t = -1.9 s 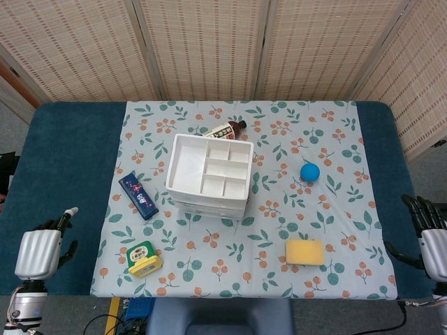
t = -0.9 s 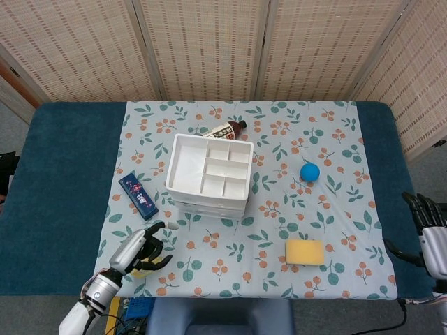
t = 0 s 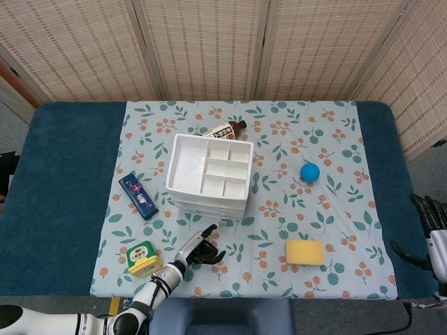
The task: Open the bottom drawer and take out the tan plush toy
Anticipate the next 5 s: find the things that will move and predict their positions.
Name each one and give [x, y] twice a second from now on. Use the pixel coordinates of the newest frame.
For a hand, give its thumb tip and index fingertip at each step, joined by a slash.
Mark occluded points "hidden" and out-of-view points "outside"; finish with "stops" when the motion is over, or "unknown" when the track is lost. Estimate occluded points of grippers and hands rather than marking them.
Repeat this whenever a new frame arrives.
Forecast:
left robot hand: [225, 252]/[226, 223] [225, 245]/[222, 222] [223, 237]/[219, 219] [220, 232]/[215, 216] [218, 229]/[211, 215] [220, 228]/[213, 215] [220, 226]/[215, 214] [221, 227]/[216, 215] [221, 231]/[217, 219] [221, 235]/[216, 223] [217, 240]/[212, 226]

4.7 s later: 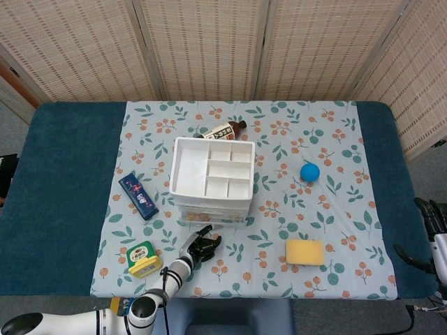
clear plastic drawer: [212, 217] [212, 218] [207, 219] [207, 219] [207, 219] [207, 219] [207, 220] [206, 225] [205, 231] stops
tan plush toy: [196, 214] [196, 216] [190, 213] [190, 213] [190, 213] [190, 213] [190, 214] [187, 220] [186, 227] [185, 230] [186, 233]
left robot hand: [220, 237]/[216, 225] [216, 241]/[210, 227] [207, 246]/[196, 226] [197, 253]/[189, 223] [200, 250]/[200, 218] [200, 246]/[200, 217] [197, 244]/[199, 218] [194, 249]/[199, 228] [191, 258]/[198, 237] [192, 257]/[203, 234] [191, 245]/[206, 223]
right robot hand: [395, 244]/[416, 199] [395, 245]/[416, 199] [395, 246]/[416, 200] [394, 246]/[414, 199] [397, 247]/[418, 201] [399, 248]/[421, 203] [400, 248]/[423, 203] [400, 248]/[422, 203] [399, 249]/[421, 203] [402, 249]/[423, 203] [404, 250]/[424, 204]

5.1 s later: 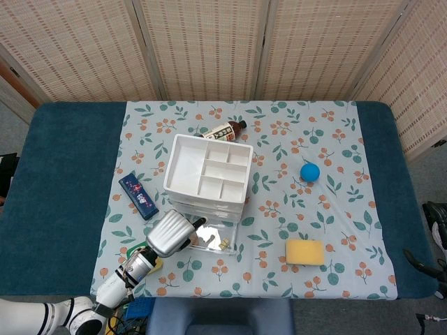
tan plush toy: [186, 233] [186, 233] [186, 233] [188, 234] [189, 234] [189, 234] [198, 236] stops
left robot hand: [191, 241]/[207, 220] [192, 241]/[208, 225] [193, 241]/[206, 232] [197, 241]/[210, 232] [196, 239]/[211, 228] [191, 241]/[203, 232] [201, 244]/[214, 235] [196, 241]/[211, 233] [196, 241]/[208, 233] stops

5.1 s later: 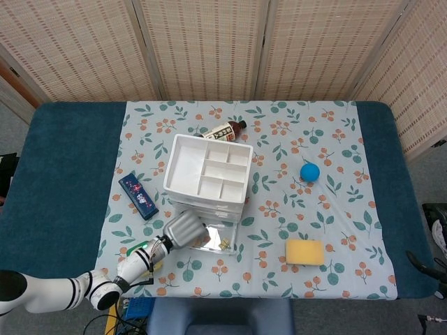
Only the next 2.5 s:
tan plush toy: [196, 236] [177, 234] [151, 230] [140, 230] stops
left robot hand: [196, 239]/[205, 231] [177, 237]/[189, 226] [148, 228]/[161, 206] [130, 222]/[145, 191] [97, 218]/[98, 174] [75, 230]/[71, 186]
right robot hand: [407, 252]/[425, 205] [406, 251]/[424, 205] [403, 250]/[424, 204] [401, 250]/[424, 202] [397, 252]/[417, 204] [383, 257]/[395, 207]

